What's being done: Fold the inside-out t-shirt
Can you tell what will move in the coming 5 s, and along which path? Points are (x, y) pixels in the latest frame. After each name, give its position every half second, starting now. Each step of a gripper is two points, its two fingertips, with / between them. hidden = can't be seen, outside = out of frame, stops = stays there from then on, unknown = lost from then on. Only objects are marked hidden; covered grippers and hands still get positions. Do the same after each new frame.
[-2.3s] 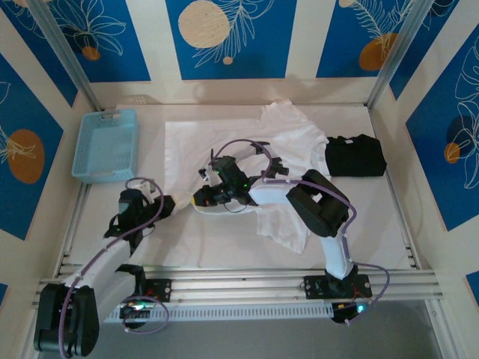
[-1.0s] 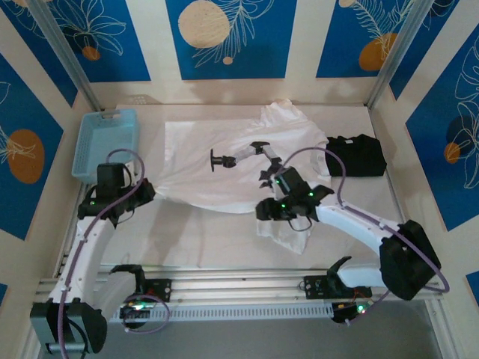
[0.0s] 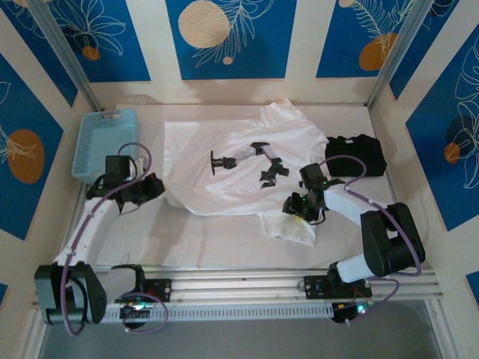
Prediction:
robot's left gripper: (163, 188)/(163, 188) (168, 174)/(169, 173) (169, 174)/(170, 173) (167, 176)/(173, 172) (165, 178)/(174, 174) (170, 191)/(180, 187) (190, 182)/(201, 183) (195, 190)/(205, 191) (194, 194)/(203, 196) (197, 196)/(199, 196) (188, 188)/(188, 188)
robot's right gripper: (286, 211)/(296, 215) (226, 195)/(236, 191) (185, 194)/(190, 190) (193, 188)/(193, 188) (194, 191)/(194, 191) (203, 220)/(204, 220) (206, 217)/(208, 217) (208, 214)/(210, 214) (208, 214)/(210, 214) (209, 214)/(210, 214) (209, 210)/(213, 210)

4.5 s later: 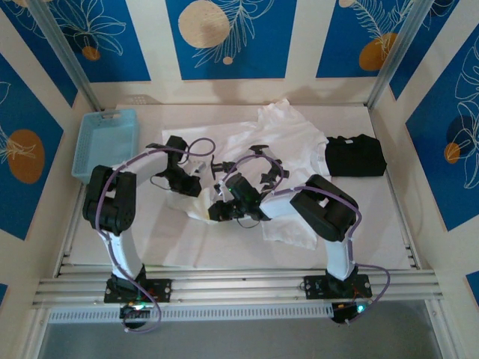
white t-shirt: (253, 174) (253, 173) (253, 173) (253, 173) (253, 173) (253, 173) (253, 173) (253, 172) (252, 168) (239, 152) (234, 157)
robot's left gripper: (198, 196)/(199, 196) (188, 188)/(188, 188) (168, 194)/(168, 194) (165, 189)/(165, 189) (167, 187)/(167, 187) (169, 185)/(169, 185) (171, 183)/(171, 183) (173, 182)/(173, 182) (171, 183)/(171, 183) (132, 149)/(132, 149) (64, 90)/(64, 90)
robot's right gripper: (209, 214)/(210, 214) (209, 210)/(213, 210) (221, 199)/(229, 197) (289, 219)/(303, 222) (310, 236)/(321, 243) (307, 239)/(318, 245) (305, 237)/(314, 245) (304, 239)/(311, 245) (304, 219)/(304, 219) (334, 158)/(334, 158) (434, 112)/(434, 112)

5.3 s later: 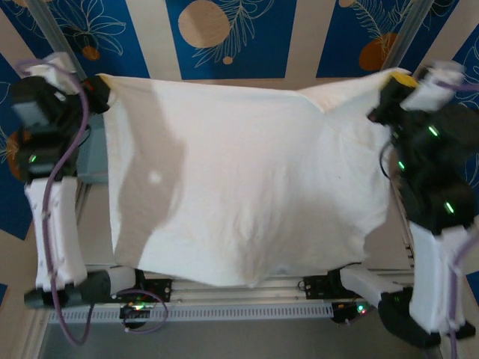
white t-shirt: (247, 179) (246, 181) (244, 182) (243, 183) (245, 181) (246, 178) (247, 177) (245, 177) (235, 177) stops
robot's left gripper: (102, 79)/(102, 79) (126, 90)/(126, 90) (84, 95)/(84, 95) (72, 84)/(72, 84) (141, 108)/(141, 108) (154, 122)/(165, 115) (174, 180)/(184, 172) (163, 194)/(173, 186) (151, 195)/(161, 186) (152, 186)/(162, 177) (161, 198)/(172, 189)
robot's right gripper: (396, 74)/(396, 74) (331, 76)/(331, 76) (391, 81)/(391, 81) (409, 74)/(409, 74) (310, 66)/(310, 66) (267, 109)/(279, 107) (274, 164)/(288, 166) (264, 183)/(276, 186) (251, 183)/(263, 185) (275, 212)/(289, 215) (290, 253)/(304, 256)

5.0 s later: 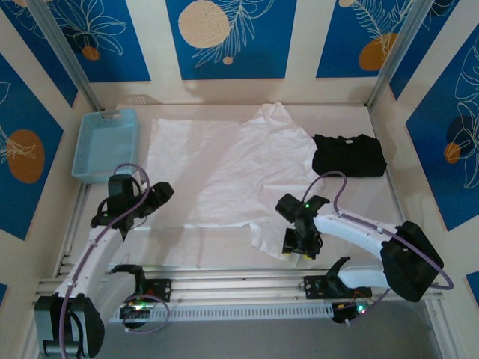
white t-shirt: (235, 177) (235, 177) (234, 177) (234, 176) (234, 176) (233, 176) (232, 176) (232, 172) (232, 164) (234, 161) (233, 160)
robot's left gripper: (161, 198)/(172, 189) (161, 193)/(171, 185) (148, 206)/(160, 198) (135, 229)/(148, 218) (138, 230)/(147, 222) (137, 232)/(145, 225) (139, 229)/(139, 229) (143, 208)/(143, 208) (145, 193)/(145, 193) (145, 189)/(145, 189) (145, 188)/(145, 188)
robot's right gripper: (290, 253)/(304, 256) (287, 257)/(299, 260) (291, 254)/(291, 254) (288, 236)/(288, 236) (290, 232)/(290, 232) (289, 229)/(289, 229) (290, 227)/(290, 227) (298, 201)/(298, 201) (298, 179)/(298, 179) (295, 168)/(295, 168) (293, 164)/(293, 164)

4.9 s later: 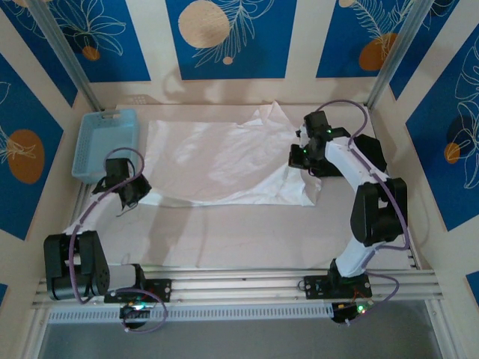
white t-shirt: (234, 160) (233, 158) (232, 157) (232, 156) (232, 156) (232, 156) (235, 180) stops
robot's left gripper: (145, 188)/(145, 188) (144, 181)/(144, 181) (145, 175)/(145, 175) (145, 169)/(149, 165) (152, 172)/(161, 164) (165, 184)/(174, 177) (160, 210)/(170, 202) (157, 212)/(167, 204) stops
robot's right gripper: (293, 164)/(293, 164) (295, 156)/(295, 156) (296, 149)/(296, 149) (290, 142)/(295, 143) (283, 156)/(294, 159) (282, 183)/(289, 186) (284, 207)/(293, 211) (265, 200)/(274, 203) (252, 162)/(258, 164) (270, 192)/(278, 195) (269, 196)/(270, 196)

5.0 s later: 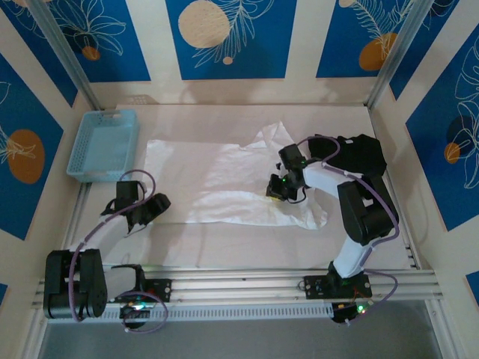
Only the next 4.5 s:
robot's left gripper: (156, 211)/(167, 203) (154, 204)/(165, 196) (194, 195)/(205, 191) (209, 188)/(221, 186) (170, 192)/(184, 187) (155, 207)/(169, 199) (153, 208)/(166, 200) (153, 207)/(165, 199) (152, 200)/(164, 191) (156, 206)/(167, 196)
robot's right gripper: (269, 196)/(270, 196) (265, 183)/(265, 183) (255, 166)/(259, 167) (279, 168)/(288, 171) (302, 201)/(315, 205) (309, 220)/(317, 223) (320, 216)/(322, 216) (320, 211)/(331, 217) (297, 192)/(312, 198) (289, 205)/(301, 211)

